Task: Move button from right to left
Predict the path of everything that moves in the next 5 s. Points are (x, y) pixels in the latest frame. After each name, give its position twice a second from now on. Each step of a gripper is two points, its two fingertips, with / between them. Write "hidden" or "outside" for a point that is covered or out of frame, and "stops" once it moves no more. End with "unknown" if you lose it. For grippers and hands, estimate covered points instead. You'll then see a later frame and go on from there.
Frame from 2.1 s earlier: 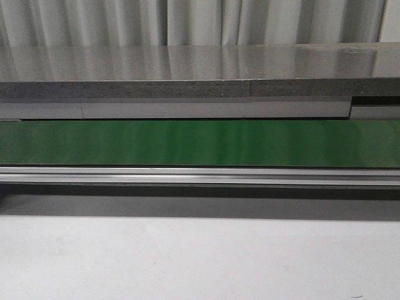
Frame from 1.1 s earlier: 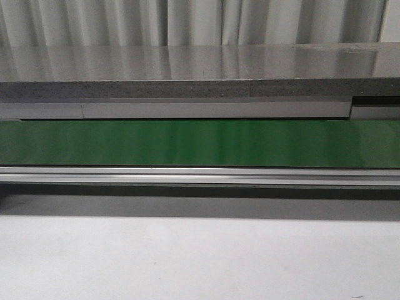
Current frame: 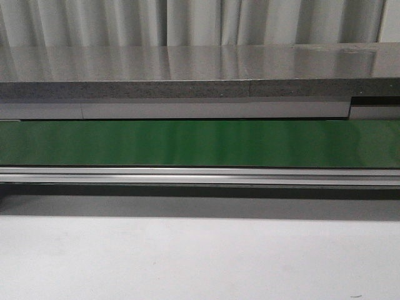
black push button with yellow cap: hidden hidden (382, 132) (355, 132) (328, 132) (299, 132) (271, 132) (243, 132) (217, 132) (190, 132) (162, 132)

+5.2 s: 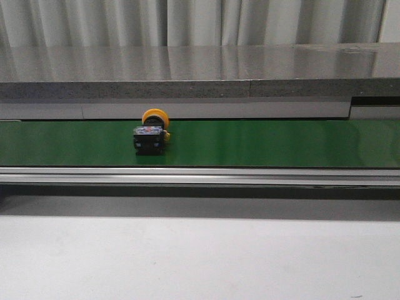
black push button with yellow cap: (151, 132) (125, 132) (98, 132) (72, 132) (44, 132) (35, 130) (46, 118) hidden hidden hidden hidden
black robot gripper: outside outside outside (0, 100)/(7, 89) (2, 123)/(51, 114) (11, 144)/(56, 136) (21, 132)/(55, 130) outside outside outside outside

